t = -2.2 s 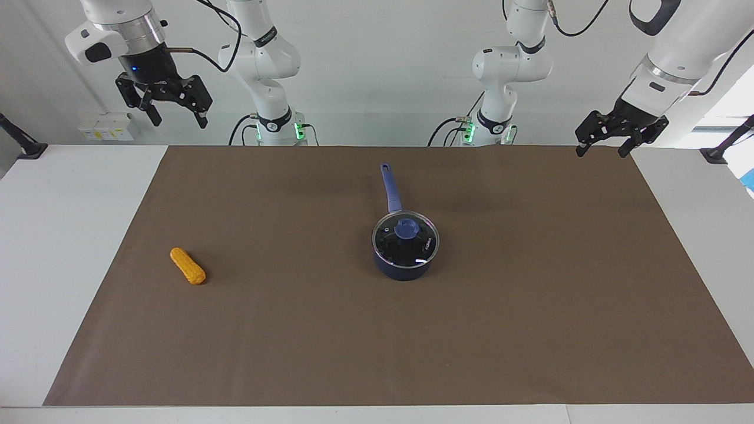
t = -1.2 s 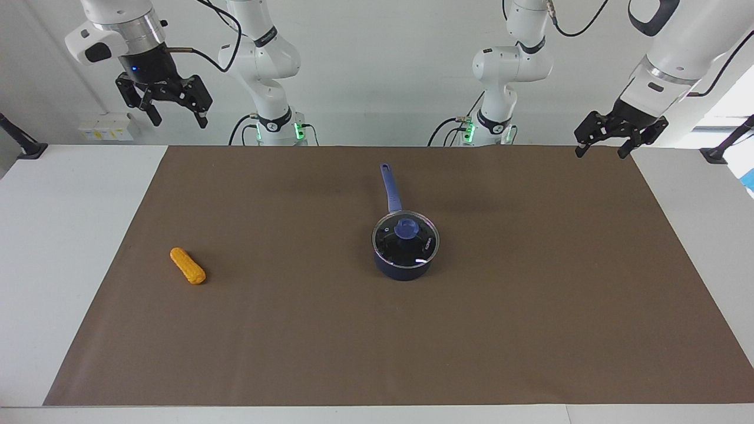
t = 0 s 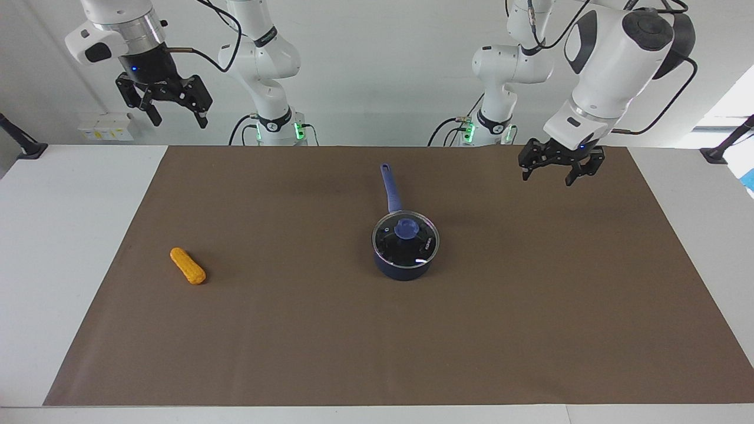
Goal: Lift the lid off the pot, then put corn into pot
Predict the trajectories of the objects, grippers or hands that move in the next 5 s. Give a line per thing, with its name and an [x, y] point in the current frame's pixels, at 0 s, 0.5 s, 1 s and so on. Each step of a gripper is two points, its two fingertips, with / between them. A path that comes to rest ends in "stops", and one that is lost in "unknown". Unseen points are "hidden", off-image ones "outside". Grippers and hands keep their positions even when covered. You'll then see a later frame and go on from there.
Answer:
glass lid with blue knob: [405, 239] [405, 239] [405, 239] [405, 239] [405, 239] [405, 239] [405, 239] [405, 239] [437, 235] [464, 234] [540, 238]
robot's left gripper: [521, 179]/[561, 184] [480, 190]/[518, 193] [435, 205]/[471, 205] [401, 221]/[435, 219] [393, 227]/[427, 225] [385, 229]/[419, 228] [392, 233]/[416, 231] [394, 232]/[417, 231] [426, 224]/[451, 223] [482, 224]/[509, 225] [543, 229]/[570, 231]
robot's right gripper: [159, 122]/[202, 125] [159, 122]/[202, 125] [159, 122]/[202, 125] [159, 122]/[202, 125] [159, 122]/[202, 125] [159, 122]/[202, 125] [159, 122]/[202, 125] [159, 122]/[202, 125] [160, 163]/[205, 162] [148, 240]/[189, 226] [158, 269]/[191, 248]

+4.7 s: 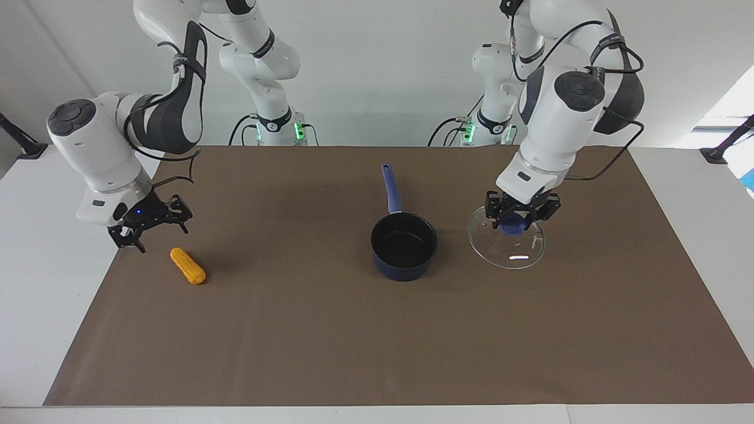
glass lid with blue knob: [507, 237] [565, 239] [584, 231] [577, 227] [566, 229] stops
yellow corn cob: [187, 265] [187, 265] [187, 265] [188, 267] [183, 269] [206, 255] [288, 238] [325, 224] [348, 215] [368, 213] [395, 222]
robot's left gripper: [505, 227]/[532, 228] [566, 229]/[593, 232] [581, 220]/[605, 222] [571, 217]/[593, 219] [562, 222]/[584, 224] [569, 224]/[602, 227] [576, 219]/[613, 220] [585, 196]/[623, 194] [582, 168]/[621, 167] [588, 158]/[628, 156] [586, 160]/[627, 159]
robot's right gripper: [145, 252]/[184, 234] [159, 275]/[190, 254] [166, 277]/[195, 256] [181, 276]/[198, 263] [177, 274]/[191, 267] [200, 256]/[216, 253] [283, 237]/[298, 237] [336, 219]/[350, 218] [346, 214]/[360, 213] [371, 215]/[385, 213] [397, 222]/[410, 220]

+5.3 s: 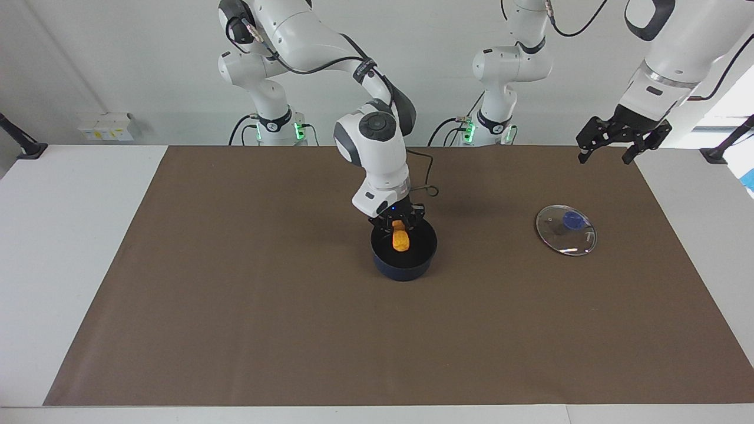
robot's right gripper: [394, 235]/[407, 234] [396, 241]/[409, 240] [397, 248]/[410, 246] [390, 248]/[418, 243] [373, 245]/[408, 240] [281, 221]/[320, 224] [233, 188]/[274, 195] [199, 142]/[242, 148] [178, 143]/[219, 149] [173, 146]/[215, 149] [162, 140]/[205, 144]

